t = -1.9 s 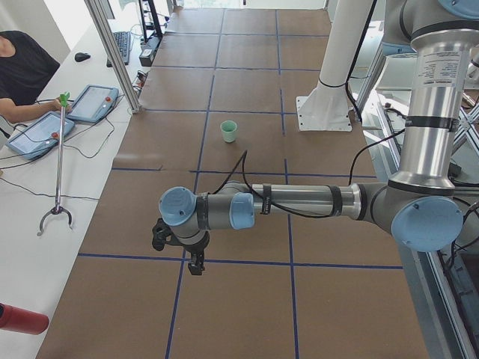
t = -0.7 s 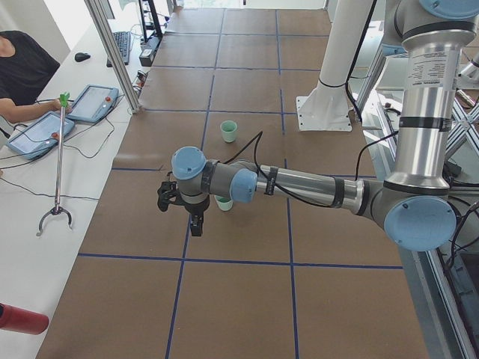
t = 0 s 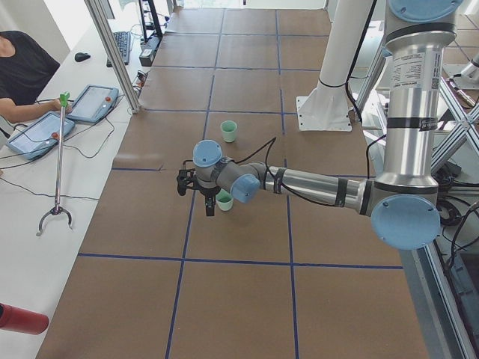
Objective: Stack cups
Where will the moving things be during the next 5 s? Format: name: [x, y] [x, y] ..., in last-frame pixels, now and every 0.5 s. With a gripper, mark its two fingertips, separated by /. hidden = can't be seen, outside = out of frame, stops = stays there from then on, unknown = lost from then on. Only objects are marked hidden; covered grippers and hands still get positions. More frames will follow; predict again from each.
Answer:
light green cup: [224, 200] [224, 200] [224, 200] [224, 199] [224, 197] [223, 193] [215, 168] [211, 142] [217, 117] [221, 117] [224, 120]
black robot gripper: [210, 216]/[210, 212] [213, 218]/[214, 213] [216, 219]/[217, 214] [218, 215]/[219, 210] [219, 211]/[220, 206] [220, 204]/[221, 199] [215, 176]/[215, 172] [212, 149]/[213, 145] [221, 124]/[223, 120] [225, 122]/[227, 119] [227, 125]/[228, 122]

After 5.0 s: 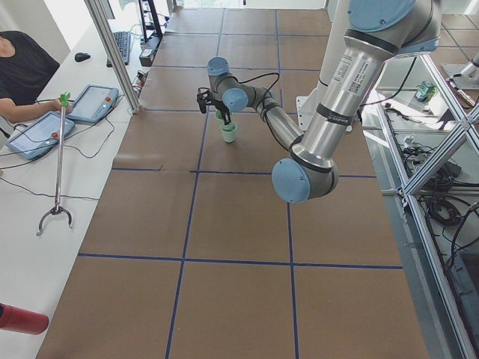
black robot gripper: [227, 125]/[228, 122] [229, 128]/[230, 125] [223, 126]/[224, 123] [203, 133]/[205, 129] [189, 176]/[188, 172] [189, 228]/[187, 223] [199, 265]/[200, 260] [197, 276]/[199, 270] [196, 278]/[198, 273] stops

